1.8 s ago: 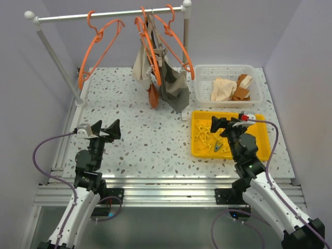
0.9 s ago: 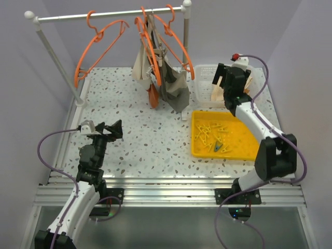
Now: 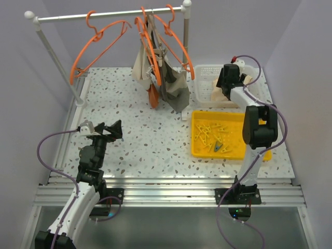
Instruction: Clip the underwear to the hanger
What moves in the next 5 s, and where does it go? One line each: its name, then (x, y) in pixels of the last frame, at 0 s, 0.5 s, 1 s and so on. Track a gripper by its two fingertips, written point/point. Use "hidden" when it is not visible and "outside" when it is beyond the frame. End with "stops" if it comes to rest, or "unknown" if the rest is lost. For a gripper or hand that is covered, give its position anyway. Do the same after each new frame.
beige underwear: (223, 90) (223, 89) (221, 84) (211, 91) (179, 118) (170, 129) (165, 134) stops
robot's left gripper: (104, 123)/(119, 120) (104, 123)/(119, 120) (104, 123)/(118, 120) (108, 122)/(122, 121) (111, 123)/(125, 123) (110, 123)/(124, 122) (126, 127)/(138, 128) (145, 134)/(152, 137) (156, 136)/(162, 140) (162, 137)/(167, 139) (160, 136)/(160, 136)
robot's right gripper: (224, 84)/(236, 87) (229, 91)/(229, 91) (234, 70)/(234, 70) (221, 79)/(221, 79) (187, 108)/(187, 108) (153, 128)/(170, 121) (168, 137)/(181, 131) (170, 145)/(180, 140) (168, 147)/(178, 143) (170, 148)/(177, 146) (176, 147)/(179, 146)

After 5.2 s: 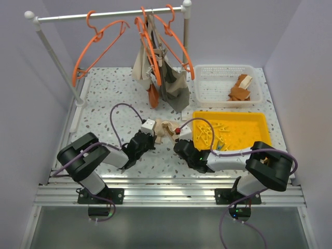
robot's left gripper: (156, 135)/(156, 135) (142, 133)/(142, 133) (132, 132)/(145, 133) (135, 141)/(144, 141) (140, 142)/(147, 142) (141, 143)/(148, 142) (141, 138)/(146, 138) (142, 135)/(142, 135) (139, 131)/(139, 131) (138, 135)/(138, 135) (138, 134)/(138, 134)

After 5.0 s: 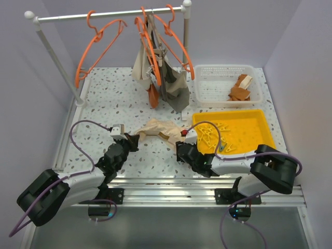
beige underwear: (162, 132) (162, 132) (162, 133) (162, 130) (160, 134) (158, 139) (156, 143) (154, 146) (154, 147) stops
robot's left gripper: (138, 134)/(138, 134) (138, 134)/(138, 134) (136, 131)/(136, 131) (140, 124)/(140, 124) (141, 105)/(141, 105) (135, 127)/(135, 127) (125, 134)/(128, 133) (117, 134)/(127, 132) (136, 133)/(136, 133) (140, 148)/(140, 148) (143, 139)/(143, 139)
robot's right gripper: (177, 151)/(186, 149) (177, 151)/(183, 150) (184, 142)/(184, 142) (188, 129)/(189, 128) (188, 112)/(189, 112) (177, 146)/(177, 146) (171, 164)/(172, 163) (166, 166)/(174, 158) (172, 145)/(172, 145) (173, 149)/(173, 149) (159, 162)/(159, 162)

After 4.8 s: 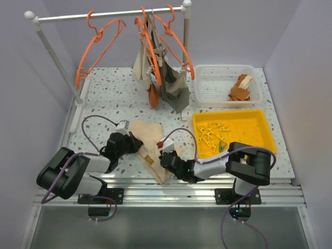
beige underwear: (153, 149) (153, 149) (153, 149) (153, 150) (154, 150) (155, 149) (156, 145) (159, 141) stops
robot's left gripper: (142, 142)/(142, 142) (146, 133)/(146, 133) (142, 126)/(142, 126) (140, 141)/(140, 141) (142, 139)/(142, 139) (141, 139)/(141, 139) (145, 134)/(145, 134) (147, 129)/(147, 129) (140, 129)/(142, 129) (120, 118)/(137, 117) (107, 106)/(127, 107)
robot's right gripper: (164, 157)/(164, 157) (162, 167)/(162, 167) (161, 153)/(161, 153) (159, 143)/(159, 143) (159, 133)/(159, 133) (161, 130)/(161, 130) (168, 128)/(168, 128) (171, 124)/(171, 124) (169, 124)/(173, 123) (166, 125)/(182, 119) (175, 124)/(192, 116)

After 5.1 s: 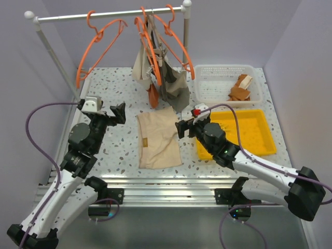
empty orange hanger: (99, 48) (99, 48) (99, 48) (101, 48) (104, 47) (105, 57) (106, 72) (106, 87) (113, 100) (121, 106) (128, 108)
robot's left gripper: (103, 101)/(124, 103) (75, 34)/(103, 42) (79, 40)/(103, 49) (84, 48)/(101, 54) (95, 54)/(97, 54) (96, 52)/(97, 53) (93, 59)/(95, 59) (96, 94)/(97, 94) (109, 117)/(111, 117) (114, 115)/(115, 115) (118, 117)/(119, 117)
robot's right gripper: (176, 123)/(193, 115) (179, 125)/(196, 117) (182, 124)/(199, 116) (182, 125)/(200, 117) (182, 125)/(200, 117) (183, 125)/(200, 118) (183, 125)/(201, 117) (185, 125)/(203, 118) (205, 119)/(224, 119) (212, 120)/(229, 125) (218, 123)/(233, 131)

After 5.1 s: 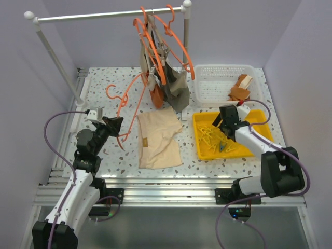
robot's right gripper: (219, 124)/(234, 133) (224, 125)/(234, 136) (226, 125)/(233, 135) (224, 123)/(231, 132) (228, 124)/(232, 129) (229, 127)/(229, 127) (223, 122)/(230, 127) (213, 126)/(225, 131) (212, 128)/(222, 131) (213, 132)/(218, 134) (219, 130)/(220, 130)

